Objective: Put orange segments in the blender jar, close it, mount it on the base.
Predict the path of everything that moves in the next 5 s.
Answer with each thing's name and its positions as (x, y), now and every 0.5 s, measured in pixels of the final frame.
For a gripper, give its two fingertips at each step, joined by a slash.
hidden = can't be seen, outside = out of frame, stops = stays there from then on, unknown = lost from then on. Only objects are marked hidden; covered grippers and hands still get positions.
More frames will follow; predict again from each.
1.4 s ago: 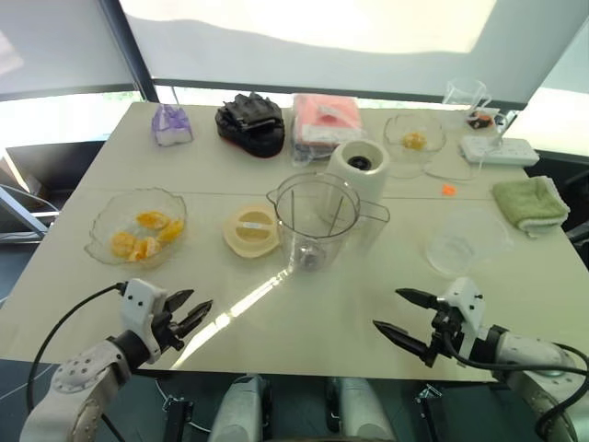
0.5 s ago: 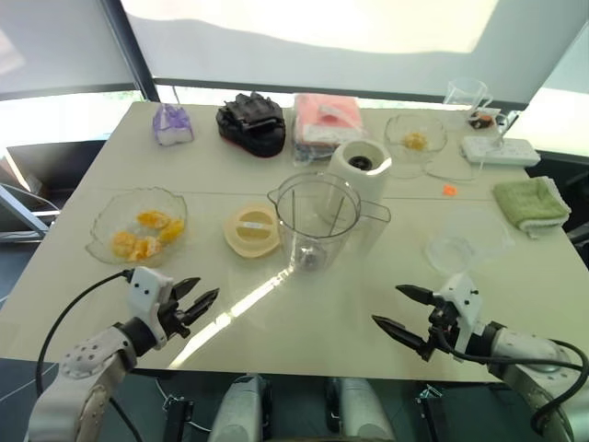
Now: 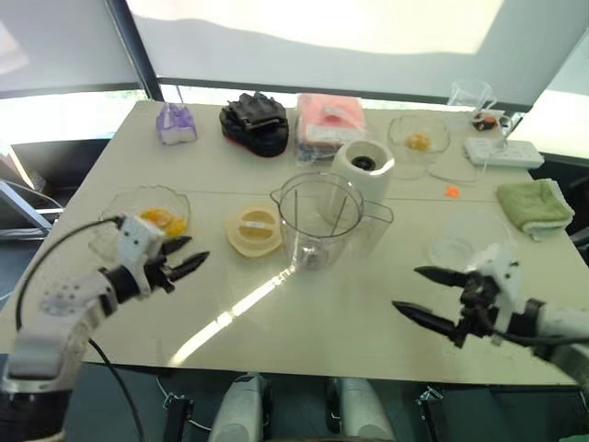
left gripper: (192, 238)/(210, 251) (174, 226)/(185, 240) (155, 215)/(159, 229) (153, 211)/(156, 225) (159, 212)/(163, 227) (165, 214)/(170, 229) (150, 204)/(155, 218) (132, 193)/(138, 206) (148, 204)/(149, 224) (164, 208)/(165, 228) (161, 204)/(161, 227)
right gripper: (413, 269)/(391, 301) (407, 258)/(384, 289) (400, 247)/(377, 277) (398, 242)/(373, 270) (402, 239)/(377, 268) (407, 237)/(380, 266) (404, 234)/(378, 262) stops

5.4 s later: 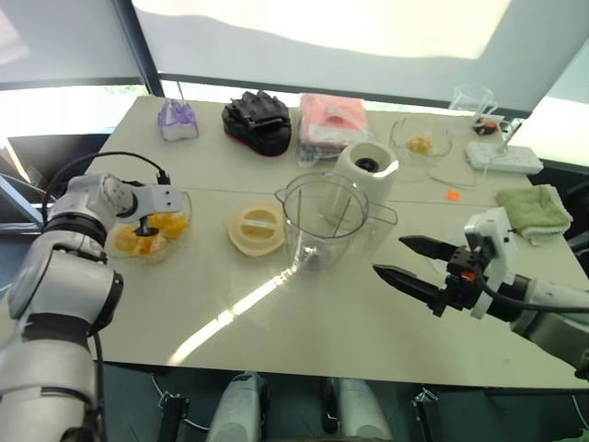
plump orange segment: (157, 219) (159, 220) hidden hidden hidden (139, 188) (160, 222) stops
left gripper: (160, 210)/(160, 231) (161, 211)/(168, 229) (159, 214)/(169, 229) (158, 216)/(167, 229) (159, 220)/(163, 227) (134, 183)/(139, 190) (119, 195)/(124, 200) (138, 199)/(154, 217) (165, 205)/(182, 228) (173, 210)/(187, 227) (181, 215)/(190, 227)
right gripper: (398, 239)/(372, 265) (403, 239)/(375, 265) (404, 240)/(375, 266) (405, 236)/(376, 262) (406, 232)/(376, 258) (399, 231)/(370, 258) (403, 234)/(376, 259) (393, 240)/(368, 273) (384, 246)/(360, 286) (382, 248)/(357, 291) (381, 251)/(354, 297)

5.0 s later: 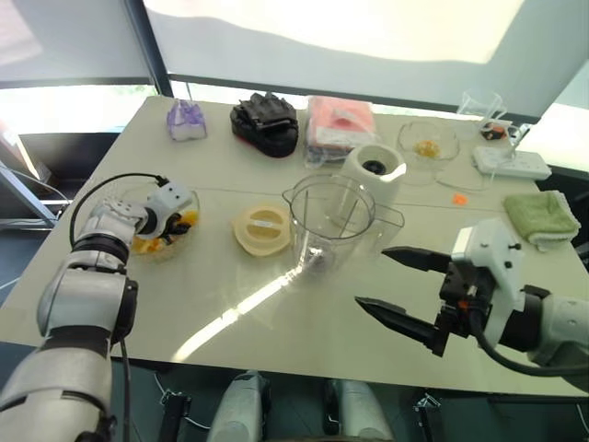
long orange segment: (185, 221) (185, 221) (185, 221) (186, 220) (182, 216) (165, 203) (208, 129) (297, 142) (330, 220) (329, 248) (328, 249)
left gripper: (181, 215)/(190, 227) (156, 184)/(164, 194) (163, 197)/(180, 220) (170, 208)/(188, 227) (176, 215)/(187, 225) (162, 208)/(170, 215) (205, 139)/(213, 150) (289, 150)/(296, 162) (331, 175)/(328, 203) (322, 176)/(318, 219) (298, 199)/(300, 246)
right gripper: (381, 251)/(354, 297) (378, 255)/(352, 300) (373, 254)/(349, 298) (376, 251)/(350, 294) (382, 251)/(354, 292) (379, 251)/(352, 293) (396, 251)/(370, 290) (421, 249)/(390, 281) (429, 246)/(394, 275) (472, 255)/(428, 274) (519, 262)/(476, 269)

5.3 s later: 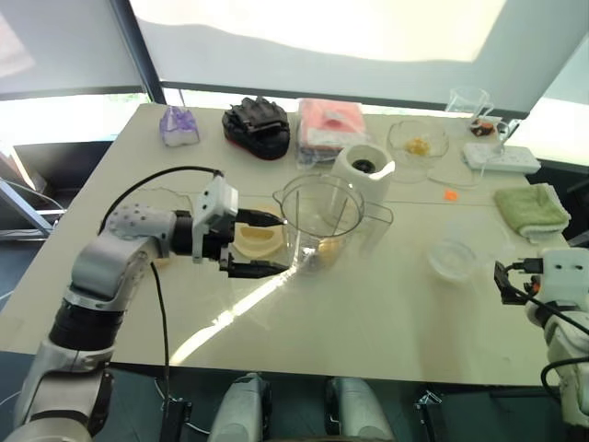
clear plastic measuring cup: (467, 245) (464, 240) (461, 237) (462, 240) (460, 239) (458, 239) (460, 239) (462, 237) (463, 236) (458, 220) (424, 148)
left gripper: (285, 221)/(290, 268) (283, 220)/(289, 265) (281, 219)/(289, 263) (281, 223)/(287, 267) (278, 236)/(281, 282) (267, 233)/(268, 280) (260, 238)/(260, 286) (255, 236)/(257, 286) (251, 235)/(253, 285) (246, 228)/(249, 278) (237, 199)/(244, 244)
right gripper: (525, 259)/(496, 262) (513, 255)/(486, 258) (503, 257)/(473, 261) (507, 268)/(472, 272) (522, 262)/(484, 266) (537, 260)/(491, 263) (524, 251)/(479, 256) (514, 246)/(482, 251) (505, 241)/(486, 246) (492, 218)/(483, 224) (463, 126)/(456, 135)

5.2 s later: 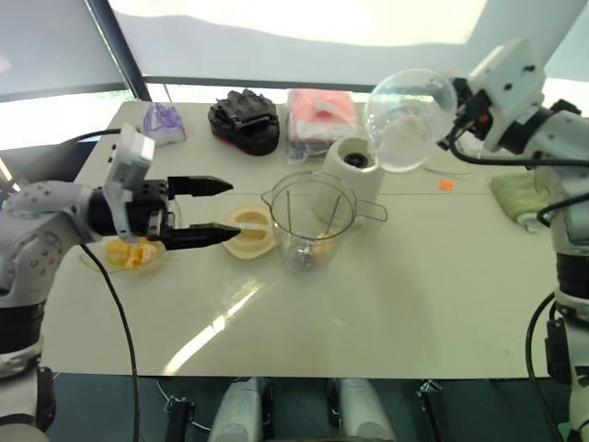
clear plastic measuring cup: (410, 119) (371, 146) (356, 148) (352, 147) (351, 143) (358, 149) (356, 153) (402, 118) (487, 166) (477, 205) (454, 225)
left gripper: (234, 187)/(242, 230) (238, 192)/(249, 234) (241, 198)/(253, 239) (241, 196)/(254, 237) (243, 195)/(256, 236) (245, 192)/(257, 233) (246, 192)/(259, 231) (255, 179)/(265, 222) (270, 178)/(279, 221) (258, 168)/(274, 207) (245, 163)/(268, 198)
right gripper: (451, 89)/(445, 99) (403, 104)/(399, 113) (385, 106)/(381, 116) (377, 99)/(374, 110) (373, 91)/(370, 102) (388, 104)/(384, 114) (385, 105)/(381, 115) (452, 98)/(446, 108) (526, 168)/(518, 174) (509, 211)/(500, 214) (482, 233)/(472, 234)

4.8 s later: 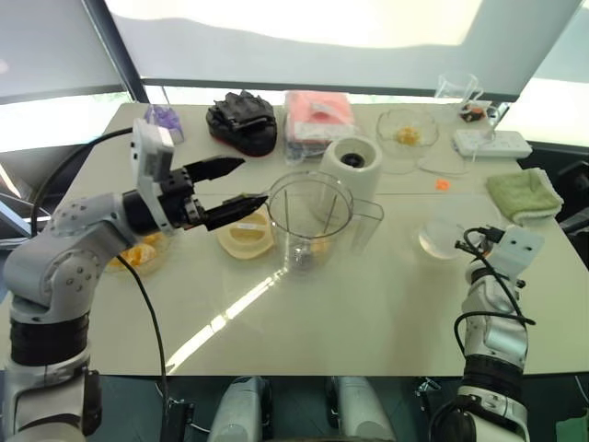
long orange segment: (318, 246) (316, 246) (313, 246) (319, 247) (327, 248) stops
clear plastic measuring cup: (456, 227) (449, 222) (445, 225) (451, 229) (461, 235) stops
pale yellow blender lid: (246, 232) (243, 233) (240, 234) (246, 233) (254, 231) (255, 232) (253, 233) (243, 218) (272, 134) (346, 147) (334, 195)
left gripper: (246, 160)/(269, 196) (244, 168)/(267, 201) (232, 171)/(256, 202) (220, 178)/(239, 208) (234, 193)/(242, 223) (250, 210)/(255, 232) (257, 221)/(260, 231) (246, 204)/(249, 216) (277, 118)/(282, 136) (353, 129)/(354, 149) (343, 181)/(341, 199)
right gripper: (484, 233)/(475, 234) (480, 233)/(468, 234) (502, 254)/(465, 252) (525, 281)/(472, 282) (516, 286)/(466, 301) (496, 269)/(450, 288) (480, 262)/(438, 282) (456, 262)/(417, 284) (435, 259)/(398, 277) (425, 247)/(387, 264) (413, 232)/(375, 247)

